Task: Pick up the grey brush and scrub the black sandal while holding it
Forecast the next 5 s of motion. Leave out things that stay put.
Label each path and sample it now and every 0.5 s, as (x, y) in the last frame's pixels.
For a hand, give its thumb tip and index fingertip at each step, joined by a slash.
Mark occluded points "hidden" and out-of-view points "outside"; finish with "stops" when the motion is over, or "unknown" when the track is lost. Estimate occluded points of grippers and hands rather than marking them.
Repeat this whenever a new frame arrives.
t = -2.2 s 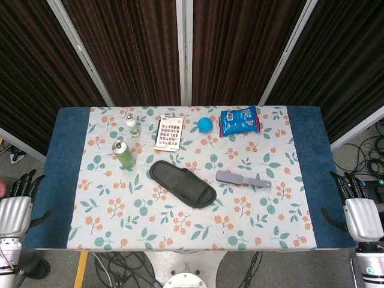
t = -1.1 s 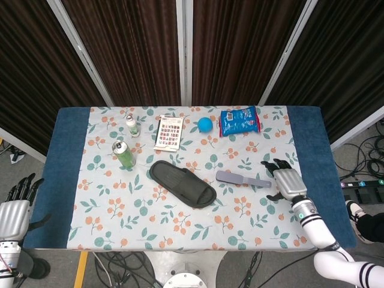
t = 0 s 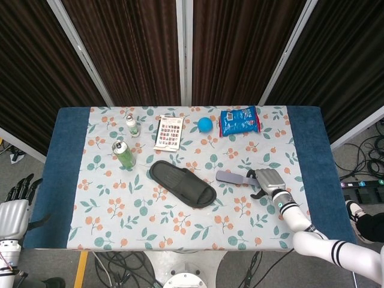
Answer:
grey brush: (242, 179) (241, 181) (240, 181) (238, 180) (238, 174) (245, 169) (254, 164) (250, 169) (244, 175) (215, 178) (209, 185)
left robot hand: (50, 214)/(43, 179) (49, 216)/(41, 181) (48, 217)/(40, 182) (48, 217)/(40, 181) (60, 205)/(56, 169) (104, 195)/(113, 163) (156, 185)/(179, 160) (157, 187)/(178, 163) (158, 185)/(176, 164) stops
right robot hand: (250, 196)/(247, 176) (245, 194)/(244, 179) (241, 191)/(242, 178) (240, 187)/(241, 177) (241, 182)/(243, 173) (250, 177)/(251, 167) (260, 172)/(261, 161) (255, 175)/(256, 166) (250, 181)/(250, 171) (223, 182)/(220, 173) (217, 188)/(211, 179)

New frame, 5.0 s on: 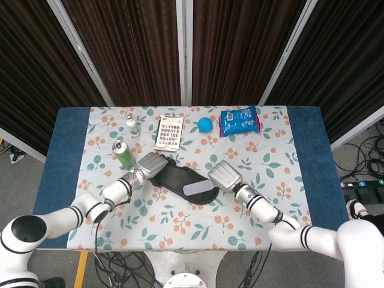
grey brush: (209, 185) (213, 181) (210, 191) (208, 176) (215, 191) (203, 179) (213, 190) (205, 183) (230, 178) (241, 172) (237, 176)
left robot hand: (160, 185)/(176, 164) (160, 185)/(176, 164) (160, 185)/(176, 164) (158, 185)/(175, 164) (158, 185)/(175, 164) (158, 185)/(175, 164) (157, 185)/(174, 164) (157, 185)/(174, 164) (157, 185)/(176, 161) (150, 180)/(168, 151) (128, 175)/(139, 143)
right robot hand: (217, 188)/(211, 179) (223, 185)/(216, 176) (218, 193)/(211, 184) (217, 181)/(210, 171) (223, 194)/(215, 184) (212, 183)/(205, 173) (222, 193)/(215, 183) (213, 187)/(206, 177) (240, 182)/(235, 172) (252, 178)/(246, 165) (256, 182)/(248, 158)

